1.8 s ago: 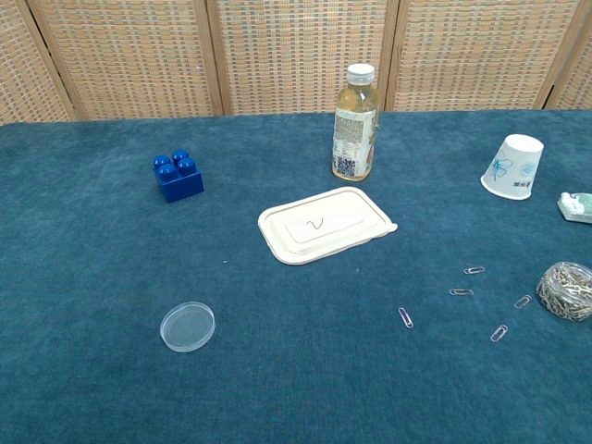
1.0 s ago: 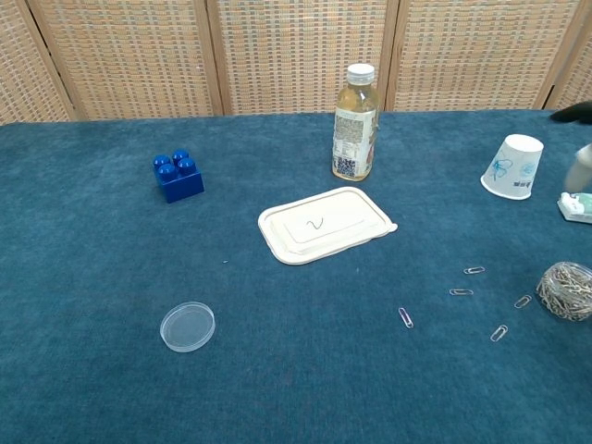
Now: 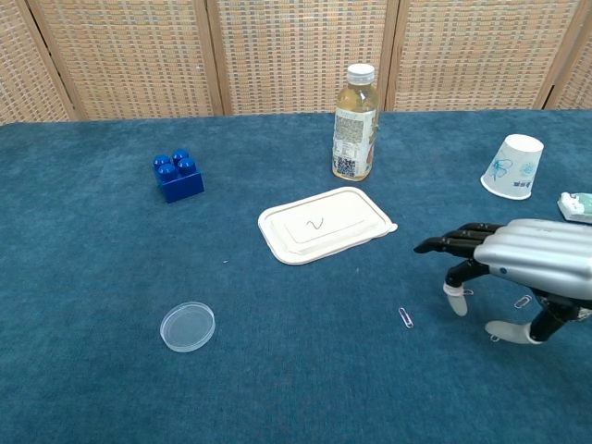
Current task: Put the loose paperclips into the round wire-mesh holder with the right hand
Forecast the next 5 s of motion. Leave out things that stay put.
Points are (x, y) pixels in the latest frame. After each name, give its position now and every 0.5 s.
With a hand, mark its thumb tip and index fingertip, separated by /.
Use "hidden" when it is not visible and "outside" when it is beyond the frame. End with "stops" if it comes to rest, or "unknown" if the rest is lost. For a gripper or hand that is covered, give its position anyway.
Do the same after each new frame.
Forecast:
silver paperclip: (500, 333) (500, 333) (500, 333) (500, 333) (502, 333) (503, 321) (509, 274) (568, 271) (582, 277) (575, 285) (575, 285)
right robot hand: (487, 327)/(462, 314) (500, 339)/(477, 327) (505, 339)/(483, 328) (506, 339)/(485, 330) (503, 339)/(494, 333) (498, 326)/(501, 321) (504, 280)/(508, 274) (566, 277)/(567, 270) (580, 283)/(581, 276) (575, 283)/(565, 272) (569, 265)/(551, 248)

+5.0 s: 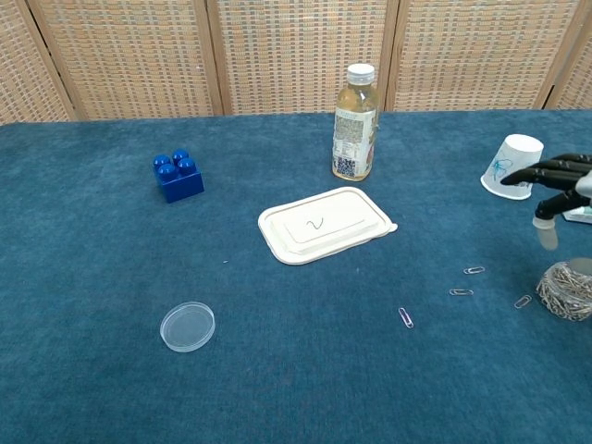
right robot hand: (569, 265)/(551, 248) (501, 292)/(483, 277) (441, 316)/(424, 302) (419, 322)/(403, 309) (417, 321)/(401, 310) (420, 326)/(407, 316) (418, 327)/(407, 319) (413, 327)/(406, 320) (409, 328)/(403, 322) (405, 326)/(399, 320) (401, 318)/(402, 314)

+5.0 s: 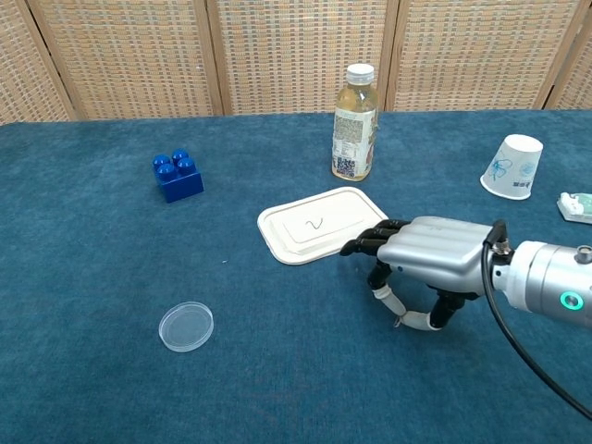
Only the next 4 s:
silver paperclip: (400, 319) (413, 296) (515, 240) (546, 260) (572, 277) (576, 285) stops
right robot hand: (401, 318)/(402, 314) (415, 294)/(417, 290) (516, 239)/(519, 233) (547, 259)/(549, 254) (573, 277)/(575, 272) (581, 282)/(581, 277) (589, 279)/(585, 272) (590, 273)/(571, 260) (590, 265)/(563, 249)

